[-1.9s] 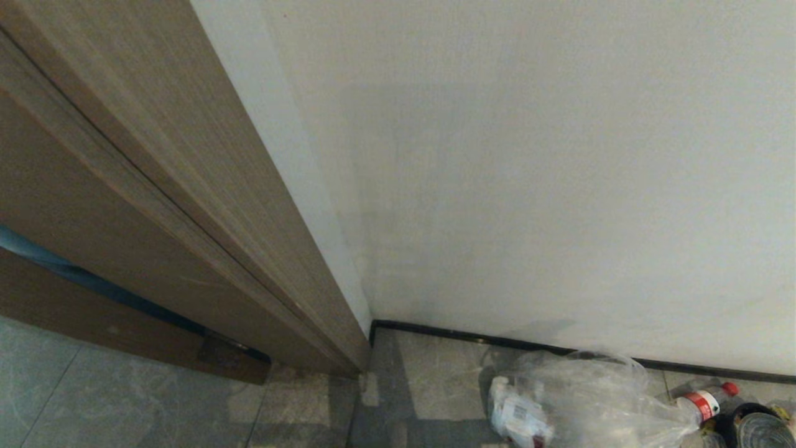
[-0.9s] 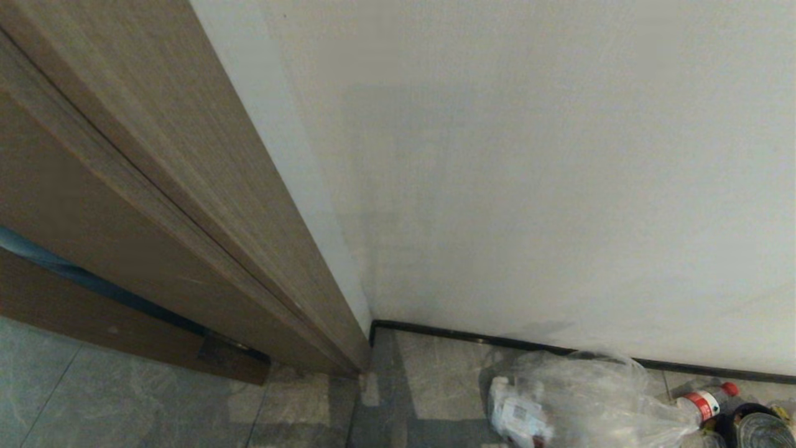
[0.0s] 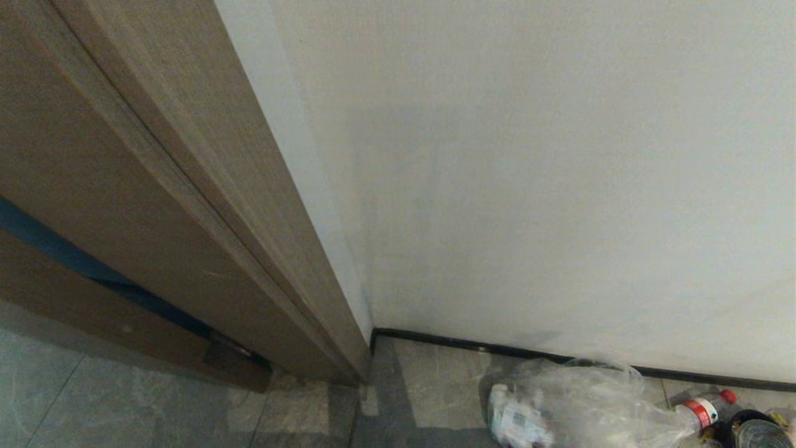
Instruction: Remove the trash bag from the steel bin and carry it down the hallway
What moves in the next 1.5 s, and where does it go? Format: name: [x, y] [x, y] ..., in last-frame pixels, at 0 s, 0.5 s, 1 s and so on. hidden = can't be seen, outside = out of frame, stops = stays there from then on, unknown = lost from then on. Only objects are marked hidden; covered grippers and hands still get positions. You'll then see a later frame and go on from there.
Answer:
clear plastic trash bag: [583, 412] [581, 424] [575, 432] [569, 441]

